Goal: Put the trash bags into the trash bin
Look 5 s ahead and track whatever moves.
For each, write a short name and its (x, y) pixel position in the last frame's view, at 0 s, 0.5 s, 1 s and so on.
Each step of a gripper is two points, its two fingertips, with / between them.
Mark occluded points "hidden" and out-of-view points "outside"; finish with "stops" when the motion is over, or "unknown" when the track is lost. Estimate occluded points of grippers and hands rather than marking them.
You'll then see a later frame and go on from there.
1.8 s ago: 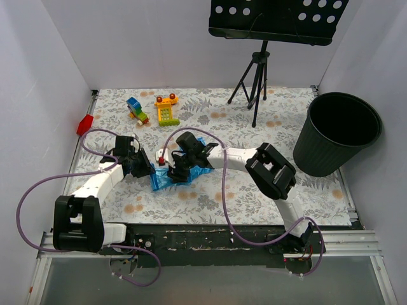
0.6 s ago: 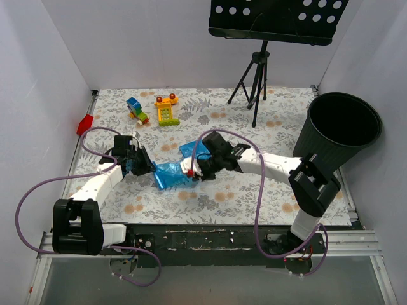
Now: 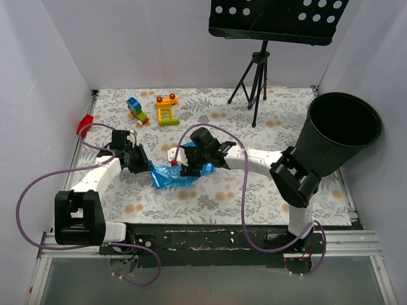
folded blue trash bag: (168, 177) (165, 178) (163, 179) (164, 180) (173, 190) (177, 189) (177, 187) (179, 189) (180, 190) (181, 189) (180, 185)
crumpled blue trash bag: (197, 161) (196, 162) (197, 161) (197, 163) (197, 172) (207, 170) (205, 172) stops
robot's left gripper: (149, 169)/(152, 167) (149, 171)/(152, 169) (148, 170)/(151, 168) (149, 170)/(151, 168) (144, 162)/(144, 162) (167, 165)/(178, 166) (190, 180)/(191, 198) (197, 178)/(199, 193) (199, 180)/(199, 190) (201, 185)/(201, 186) (196, 174)/(196, 175)
robot's right gripper: (183, 175)/(181, 160) (177, 189)/(173, 175) (173, 190)/(171, 176) (170, 185)/(170, 185) (199, 209)/(199, 209) (198, 185)/(198, 185) (199, 187)/(199, 187) (201, 187)/(201, 187) (202, 185)/(202, 185) (202, 186)/(202, 186) (201, 180)/(201, 180)

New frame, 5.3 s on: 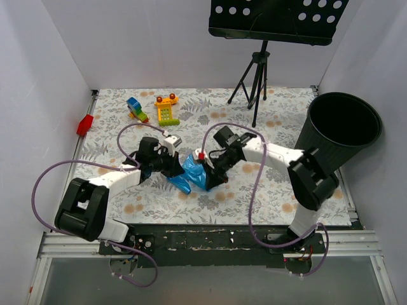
crumpled blue trash bag: (198, 172) (197, 173) (201, 175) (203, 176) (204, 175) (203, 174) (202, 173) (202, 172) (200, 171) (201, 169) (205, 167)
robot's left gripper: (185, 171)/(185, 172) (183, 177)/(184, 177) (183, 179)/(183, 179) (183, 180)/(184, 180) (182, 177)/(182, 177) (175, 174)/(176, 174) (178, 176)/(178, 176) (179, 175)/(180, 175) (179, 173)/(180, 173) (181, 172)/(182, 172) (179, 155)/(191, 161)
robot's right gripper: (205, 189)/(205, 189) (203, 189)/(201, 171) (191, 187)/(191, 169) (185, 178)/(185, 169) (185, 172)/(185, 172) (189, 185)/(189, 185) (186, 174)/(189, 162) (182, 172)/(186, 164) (182, 169)/(182, 169) (186, 169)/(186, 169) (195, 164)/(195, 164)

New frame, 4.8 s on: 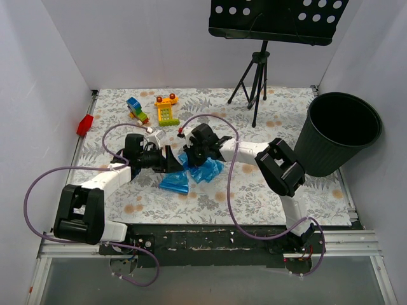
robot's left gripper: (175, 167)/(184, 168) (188, 156)/(199, 169) (194, 159)/(202, 170) (201, 173)/(201, 174) (195, 172)/(196, 172) (194, 172)/(194, 172) (187, 160)/(187, 159) (187, 156)/(187, 155) (188, 158)/(188, 157) (188, 159)/(189, 159) (185, 160)/(186, 160)
robot's right gripper: (189, 164)/(189, 164) (197, 164)/(197, 164) (199, 166)/(199, 166) (200, 173)/(200, 173) (195, 173)/(195, 173) (193, 174)/(193, 174) (187, 179)/(187, 179) (201, 160)/(202, 150) (186, 160)/(188, 149) (184, 165)/(185, 159) (189, 162)/(189, 162)

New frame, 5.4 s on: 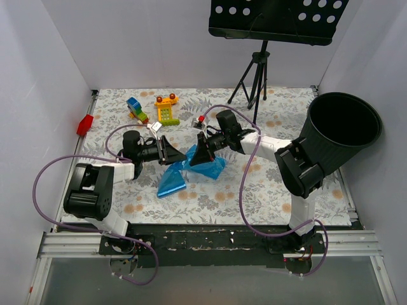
folded blue trash bag: (172, 181) (172, 181) (172, 181) (172, 181) (172, 181) (172, 180) (172, 180) (173, 179) (174, 181) (165, 182) (134, 167)
crumpled blue trash bag: (205, 163) (206, 163) (206, 163) (206, 163) (206, 163) (205, 163) (204, 164) (207, 163) (223, 149) (237, 139) (242, 132)
robot's left gripper: (185, 159)/(187, 157) (188, 160)/(189, 160) (189, 160)/(190, 159) (189, 159)/(190, 159) (190, 159)/(190, 158) (189, 158)/(190, 157) (188, 156)/(188, 156) (184, 154)/(185, 154) (187, 166)/(191, 171) (177, 183)/(179, 188) (129, 154)/(132, 157)
robot's right gripper: (189, 164)/(189, 164) (189, 164)/(189, 164) (190, 163)/(190, 163) (191, 162)/(191, 159) (190, 157)/(190, 155) (189, 157)/(189, 157) (185, 162)/(185, 162) (187, 166)/(187, 166) (211, 103)/(211, 103) (222, 101)/(222, 101) (223, 98)/(223, 98)

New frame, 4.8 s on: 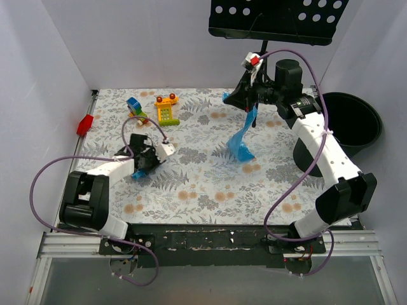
folded blue trash bag: (141, 171) (122, 162) hidden (125, 158) (125, 158) (123, 159) (123, 159) (125, 158) hidden (127, 159) (127, 159)
crumpled blue trash bag: (241, 135) (243, 127) (238, 102) (225, 84) (218, 81) (216, 92) (213, 98) (215, 98) (207, 119) (195, 134) (189, 140)
robot's left gripper: (152, 164)/(154, 168) (135, 149)/(146, 160) (196, 127)/(208, 147) (217, 124)/(228, 145) (214, 122)/(227, 133) (202, 129)/(217, 145) (207, 129)/(223, 142) (209, 123)/(220, 129) (209, 139)/(209, 139) (196, 148)/(197, 148) (194, 143)/(194, 143)
robot's right gripper: (224, 100)/(224, 100) (220, 88)/(220, 88) (215, 29)/(215, 29) (197, 25)/(197, 25) (192, 17)/(192, 17) (202, 22)/(202, 22) (202, 22)/(202, 22) (201, 22)/(201, 22) (207, 34)/(207, 34) (207, 109)/(220, 95) (208, 136)/(209, 113)

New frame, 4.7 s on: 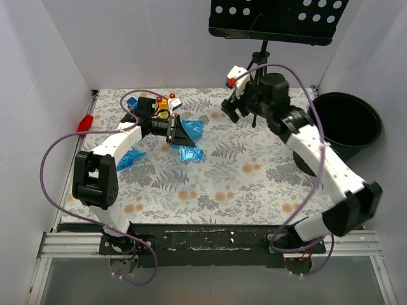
crumpled blue trash bag: (189, 140) (188, 141) (189, 142) (191, 140) (194, 140) (196, 142) (197, 143) (197, 144) (198, 146) stops
robot's left gripper: (195, 145)/(196, 145) (193, 145)/(193, 144) (193, 146)/(193, 146) (192, 146)/(192, 144) (165, 111)/(172, 126) (197, 116)/(196, 138) (198, 124)/(198, 126) (205, 129)/(205, 130) (204, 124)/(204, 125) stops
robot's right gripper: (221, 109)/(234, 91) (201, 160)/(196, 141) (200, 160)/(194, 149) (196, 156)/(196, 156) (203, 133)/(203, 133) (203, 132)/(203, 132) (204, 132)/(204, 132) (204, 134)/(204, 134) (212, 139)/(212, 133) (204, 130)/(206, 124) (205, 130)/(206, 125)

